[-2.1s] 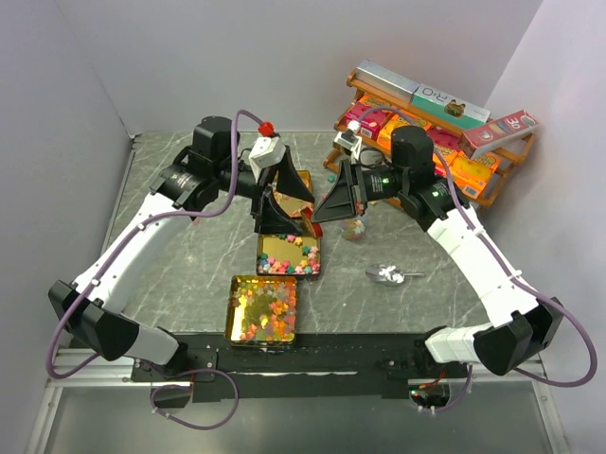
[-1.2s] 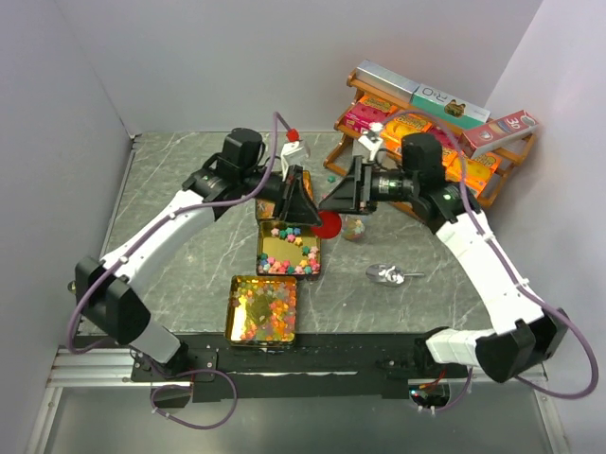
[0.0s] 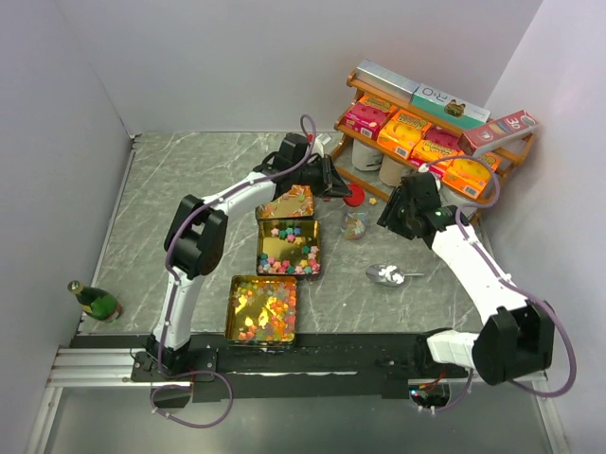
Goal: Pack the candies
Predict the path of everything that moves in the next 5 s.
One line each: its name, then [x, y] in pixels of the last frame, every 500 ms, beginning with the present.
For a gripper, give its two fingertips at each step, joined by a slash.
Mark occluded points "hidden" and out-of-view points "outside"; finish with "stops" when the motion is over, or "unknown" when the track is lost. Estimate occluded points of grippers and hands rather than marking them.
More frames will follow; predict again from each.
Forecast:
red jar lid: [353, 195] [353, 199] [349, 201] [339, 203] [342, 198] [343, 200] [346, 198] [350, 194] stops
robot's left gripper: [350, 196]/[351, 195] [349, 201]/[351, 200] [346, 203]/[351, 201] [344, 208]/[350, 206] [347, 205]/[354, 203] [345, 206]/[352, 204] [347, 203]/[353, 201] [348, 201]/[353, 199] [343, 199]/[352, 197] [338, 204]/[343, 202] [334, 202]/[344, 200]
robot's right gripper: [380, 221]/[394, 228] [370, 203]/[383, 210] [361, 198]/[376, 206] [361, 198]/[375, 205] [360, 201]/[374, 208] [362, 199]/[376, 206] [359, 196]/[373, 203] stops

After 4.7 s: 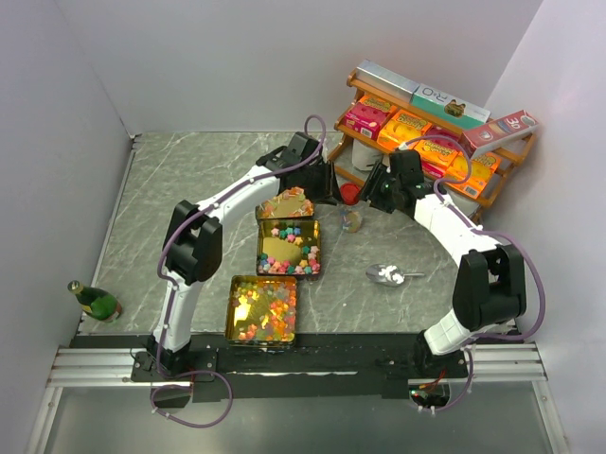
robot's left gripper: [336, 204]/[343, 202] [330, 195]/[343, 193] [335, 182]/[345, 181] [337, 188]/[344, 187] [343, 191]/[345, 191] [343, 195]/[344, 195] [340, 197]/[342, 197] [332, 186]/[342, 185] [336, 192]/[348, 192] [337, 202]/[345, 202] [333, 200]/[347, 200]

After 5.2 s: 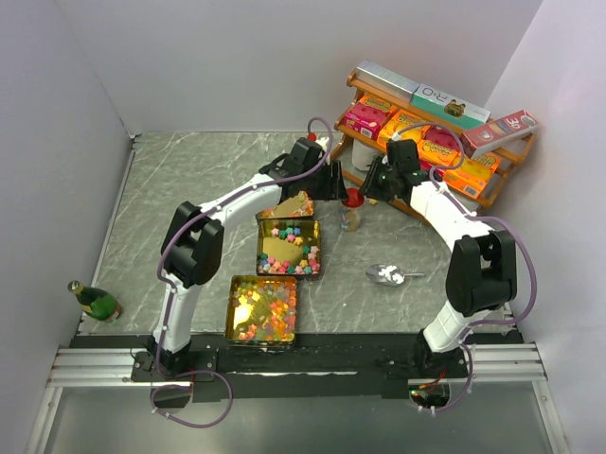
robot's right gripper: [361, 192]/[368, 195] [359, 193]/[365, 195] [358, 202]/[369, 204] [358, 203]/[366, 204] [359, 203]/[361, 204] [355, 204]/[362, 206] [355, 202]/[359, 203] [354, 194]/[359, 195] [355, 193]/[358, 194] [352, 193]/[359, 195] [354, 198]/[368, 202]

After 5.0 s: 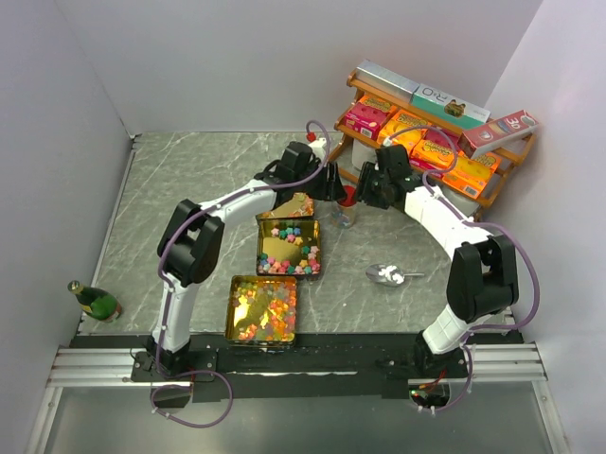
red jar lid: [347, 196] [347, 196] [341, 200] [351, 223] [352, 251] [344, 273] stops
clear candy jar: [345, 213] [345, 213] [340, 216] [350, 239] [351, 267] [343, 288] stops
robot's left gripper: [334, 194]/[347, 196] [325, 174]/[345, 174] [325, 194]/[333, 193] [337, 222]/[343, 223] [337, 241]/[343, 243] [329, 259]/[335, 261] [304, 266]/[336, 277] [322, 300]/[354, 313] [324, 292]/[355, 303] [330, 279]/[358, 289] [334, 279]/[357, 289]
robot's right gripper: [354, 198]/[368, 202] [355, 177]/[367, 183] [348, 195]/[354, 198] [352, 220]/[358, 223] [352, 243]/[359, 245] [351, 265]/[359, 267] [359, 246]/[377, 249] [372, 246]/[391, 248] [373, 256]/[390, 258] [368, 254]/[383, 256] [356, 251]/[367, 253]

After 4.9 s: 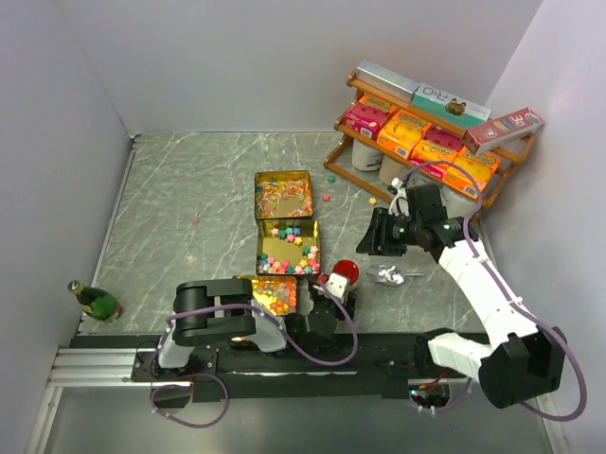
robot's right gripper: [357, 249]/[368, 251] [353, 266]/[359, 266] [358, 269]/[358, 269] [363, 275]/[365, 276] [355, 258]/[362, 260] [359, 267]/[359, 267] [359, 268]/[359, 268] [366, 309]/[366, 309] [359, 261]/[368, 263] [353, 267]/[360, 268] [358, 269]/[358, 269]

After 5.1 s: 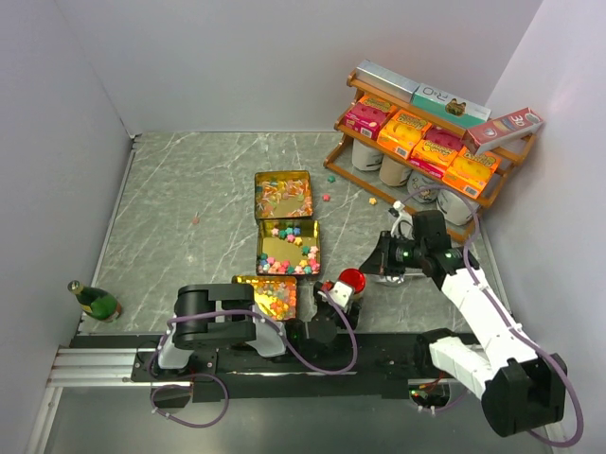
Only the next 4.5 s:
red jar lid: [351, 281] [353, 279] [354, 278] [353, 278] [352, 278] [356, 280] [347, 281] [340, 283] stops
clear candy jar: [350, 294] [351, 293] [352, 292] [351, 292] [351, 292] [354, 293] [346, 295] [338, 297] stops
robot's left gripper: [338, 286]/[361, 299] [339, 286]/[361, 298] [340, 285]/[362, 297] [340, 285]/[362, 297] [339, 285]/[361, 296] [341, 286]/[363, 298] [333, 289]/[359, 307] [321, 288]/[347, 306] [314, 291]/[342, 309] [258, 265]/[290, 267]
robot's right gripper: [359, 271]/[359, 271] [364, 277]/[364, 277] [364, 275]/[373, 279] [360, 269]/[362, 270] [360, 271]/[360, 271] [366, 274]/[366, 274] [361, 286]/[369, 290] [360, 276]/[371, 281] [360, 273]/[373, 279] [369, 246]/[394, 257]

